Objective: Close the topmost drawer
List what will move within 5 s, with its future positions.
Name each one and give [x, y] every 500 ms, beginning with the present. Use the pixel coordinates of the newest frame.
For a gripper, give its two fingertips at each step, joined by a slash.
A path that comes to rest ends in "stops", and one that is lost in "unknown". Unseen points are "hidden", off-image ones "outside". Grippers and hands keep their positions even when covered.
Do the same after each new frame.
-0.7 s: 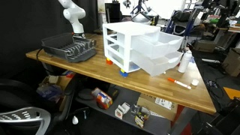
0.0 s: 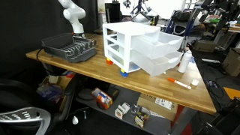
black robot gripper: [201, 21]/[217, 30] [201, 21]/[217, 31] [202, 21]/[216, 31] [202, 22]/[215, 33] [199, 25]/[213, 39] [190, 35]/[200, 46] [183, 45]/[186, 50] [180, 48]/[179, 50] [178, 47]/[177, 49] [175, 47]/[174, 49] [172, 47]/[171, 49]

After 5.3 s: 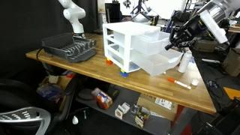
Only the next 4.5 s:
translucent white plastic drawer: [144, 40] [139, 39] [136, 38] [133, 37] [131, 36] stops
black robot gripper: [167, 47]/[166, 49] [161, 45]/[160, 46] [158, 43]/[156, 44] [154, 42]/[153, 43] [151, 41]/[150, 43] [160, 40]/[160, 42] [171, 40]/[172, 42] [188, 37]/[191, 40] [221, 29]/[226, 34] outside

